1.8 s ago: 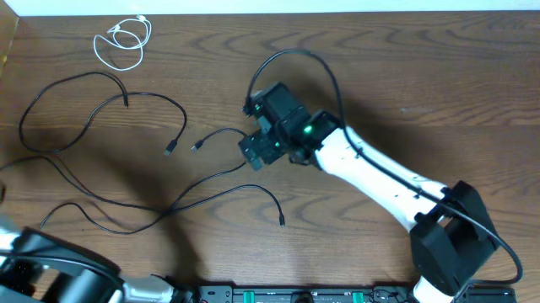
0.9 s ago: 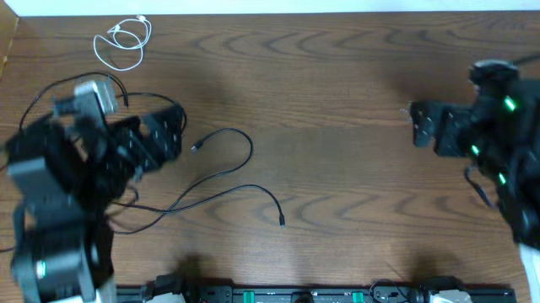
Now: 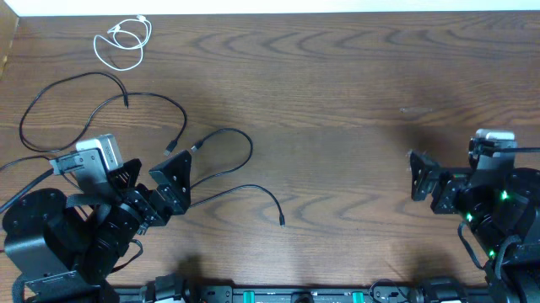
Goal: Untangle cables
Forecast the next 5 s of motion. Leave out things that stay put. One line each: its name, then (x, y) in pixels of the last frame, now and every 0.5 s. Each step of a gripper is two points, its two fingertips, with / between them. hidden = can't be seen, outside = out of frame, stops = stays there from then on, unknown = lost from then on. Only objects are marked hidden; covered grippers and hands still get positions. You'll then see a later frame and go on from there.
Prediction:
robot's right gripper: (413, 156)/(466, 157) (409, 194)/(460, 196) (411, 194)/(463, 196) (402, 167)/(455, 156) (403, 168)/(454, 164) (411, 169)/(461, 168) stops

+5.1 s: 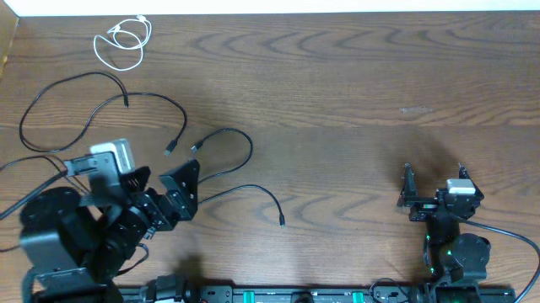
robot's left gripper: (152, 166)/(197, 162) (146, 160)/(193, 157) (146, 168)/(192, 165) (154, 165)/(197, 165) (158, 166)/(202, 166) (160, 171)/(204, 170) stops

